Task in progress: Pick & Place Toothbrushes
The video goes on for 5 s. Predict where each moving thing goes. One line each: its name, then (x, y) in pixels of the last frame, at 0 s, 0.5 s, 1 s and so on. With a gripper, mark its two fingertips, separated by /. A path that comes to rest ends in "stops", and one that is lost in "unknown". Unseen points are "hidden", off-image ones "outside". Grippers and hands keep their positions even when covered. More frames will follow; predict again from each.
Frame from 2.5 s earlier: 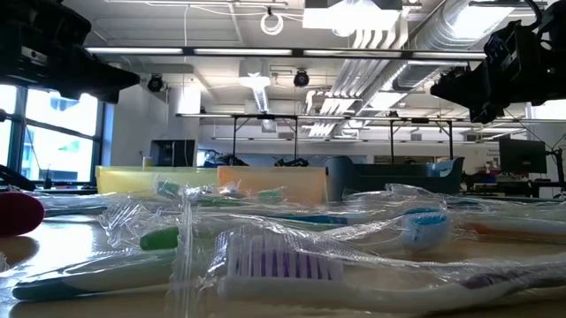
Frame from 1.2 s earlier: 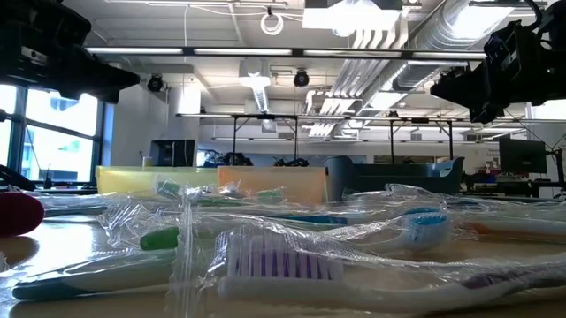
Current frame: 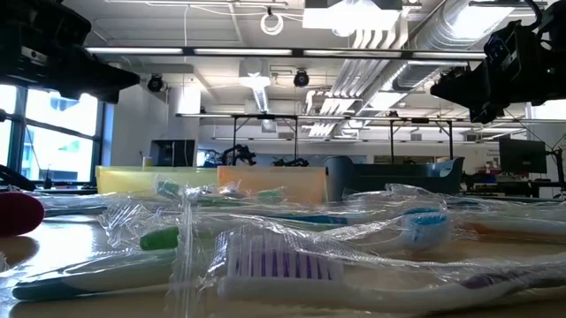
robot's right gripper: (433, 93)/(433, 93) (433, 93)/(433, 93) (433, 92)/(433, 93) (433, 92)/(433, 92) (433, 92)/(433, 92) (433, 92)/(433, 92) (433, 92)/(433, 92) (435, 89)/(435, 89) (435, 89)/(435, 89) (435, 89)/(435, 89) (439, 61)/(439, 62)

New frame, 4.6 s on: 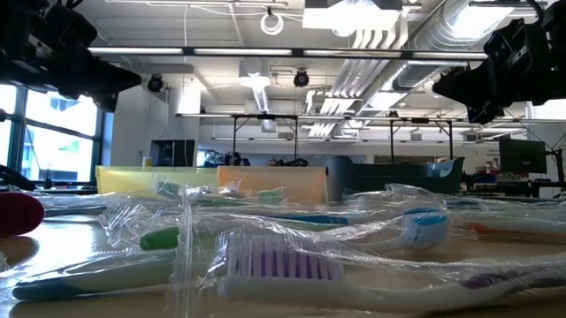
robot's right gripper: (435, 89)/(435, 89) (439, 59)/(439, 59) (425, 66)/(425, 66) (412, 58)/(412, 58) (425, 73)/(425, 73) (438, 108)/(438, 108) (473, 153)/(473, 153) (457, 169)/(457, 169) (453, 169)/(452, 169) (445, 163)/(438, 164) (435, 178)/(430, 179)

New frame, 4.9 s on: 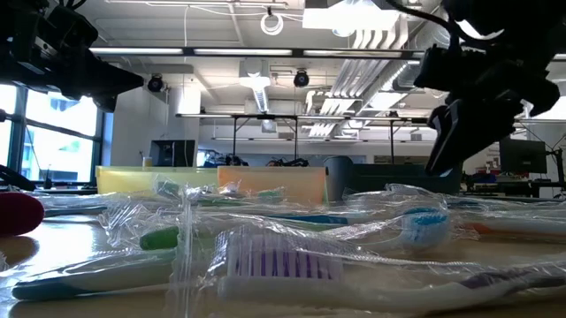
blue wrapped toothbrush: (462, 204) (463, 205) (467, 207) (468, 208) (472, 186) (473, 176) (475, 175) (463, 159) (418, 112) (384, 118) (376, 149)
green wrapped toothbrush: (485, 211) (485, 211) (485, 213) (485, 213) (482, 199) (484, 196) (484, 204) (483, 210) stops
dark blue bin: (394, 181) (394, 181) (382, 178) stops
orange bin: (272, 185) (272, 185) (259, 185) stops
yellow bin: (158, 184) (158, 184) (148, 184) stops
robot's right gripper: (432, 174)/(427, 175) (440, 195)/(434, 194) (441, 219)/(436, 216) (440, 215)/(438, 214) (432, 193)/(431, 193) (434, 173)/(432, 174) (450, 183)/(449, 184) (421, 153)/(420, 154) (379, 100)/(379, 101) (353, 103)/(353, 103) (353, 150)/(354, 149)

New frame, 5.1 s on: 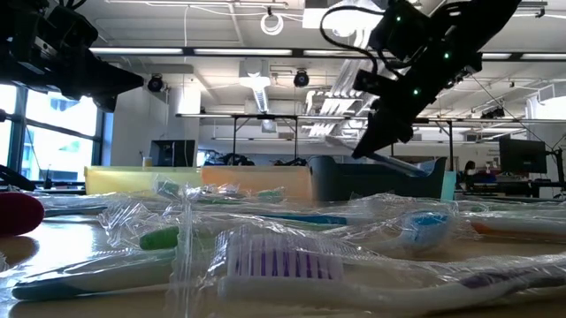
blue wrapped toothbrush: (376, 156) (378, 172) hidden hidden hidden hidden hidden hidden hidden hidden hidden
robot's left gripper: (142, 84)/(142, 84) (142, 84)/(142, 84) (142, 84)/(142, 84) (142, 83)/(142, 83) (148, 74)/(148, 74) (162, 94)/(162, 94) (192, 111)/(192, 111) (245, 131)/(245, 131) (286, 158)/(286, 158) (287, 180)/(287, 180) (284, 183)/(284, 183)
robot's right gripper: (354, 157)/(355, 156) (355, 173)/(355, 172) (356, 176)/(356, 172) (350, 142)/(351, 140) (356, 76)/(356, 76) (359, 68)/(359, 68) stops

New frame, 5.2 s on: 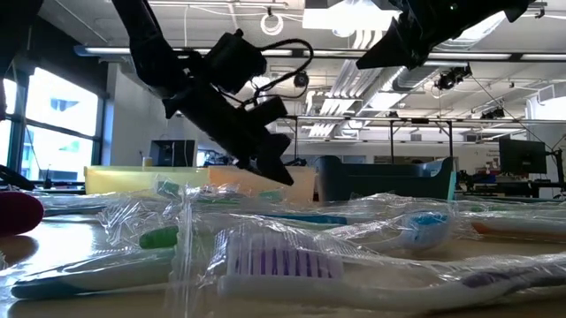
robot's left gripper: (290, 182)/(290, 182) (297, 181)/(297, 181) (291, 159)/(291, 159) (291, 143)/(291, 143) (272, 111)/(272, 111) (267, 112)/(267, 112) (266, 114)/(266, 114) (267, 105)/(267, 105) (226, 78)/(226, 78) (190, 46)/(190, 46) (180, 54)/(180, 54)

